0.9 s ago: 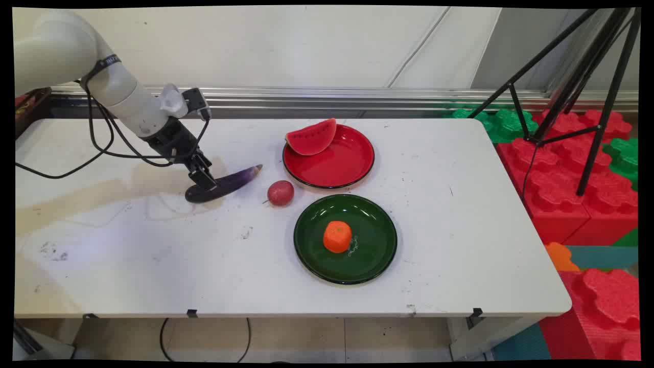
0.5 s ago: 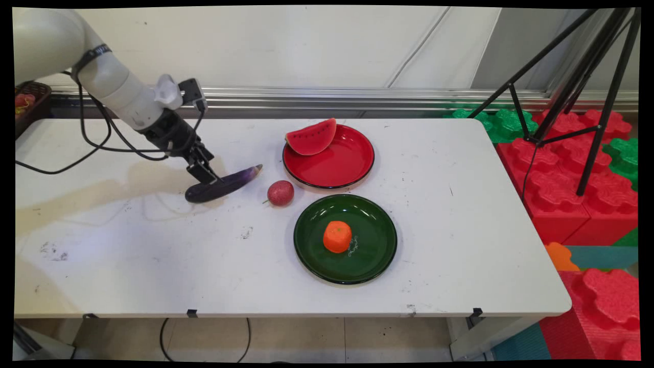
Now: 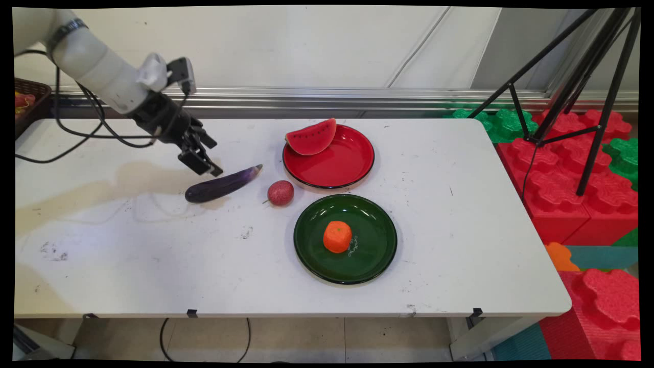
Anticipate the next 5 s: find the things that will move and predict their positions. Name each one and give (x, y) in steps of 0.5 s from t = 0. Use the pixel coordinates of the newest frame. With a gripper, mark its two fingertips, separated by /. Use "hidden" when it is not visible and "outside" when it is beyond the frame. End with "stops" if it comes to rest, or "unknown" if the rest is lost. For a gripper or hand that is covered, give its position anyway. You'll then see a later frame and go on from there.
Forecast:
robot gripper: (220, 173)/(215, 145) (212, 162)/(212, 132) (203, 153)/(207, 120) (207, 150)/(213, 116) (235, 162)/(243, 125) (269, 184)/(278, 147) (301, 210)/(308, 174) (314, 226)/(320, 191) (321, 238)/(327, 204) (326, 248)/(332, 215) (331, 249)/(335, 222)

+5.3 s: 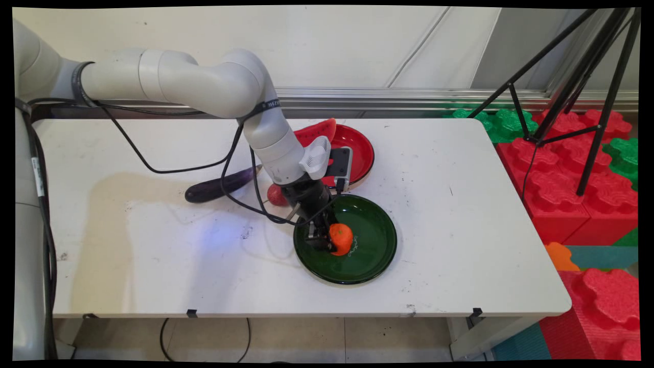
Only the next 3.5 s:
orange tangerine: (339, 239) (340, 235) (339, 222) (326, 209) (289, 206) (255, 205) (235, 210) (227, 214)
robot gripper: (334, 249)/(337, 226) (336, 245)/(338, 222) (335, 232)/(336, 209) (321, 221)/(324, 196) (282, 217)/(287, 192) (246, 216)/(254, 191) (227, 220)/(237, 196) (218, 223)/(229, 200)

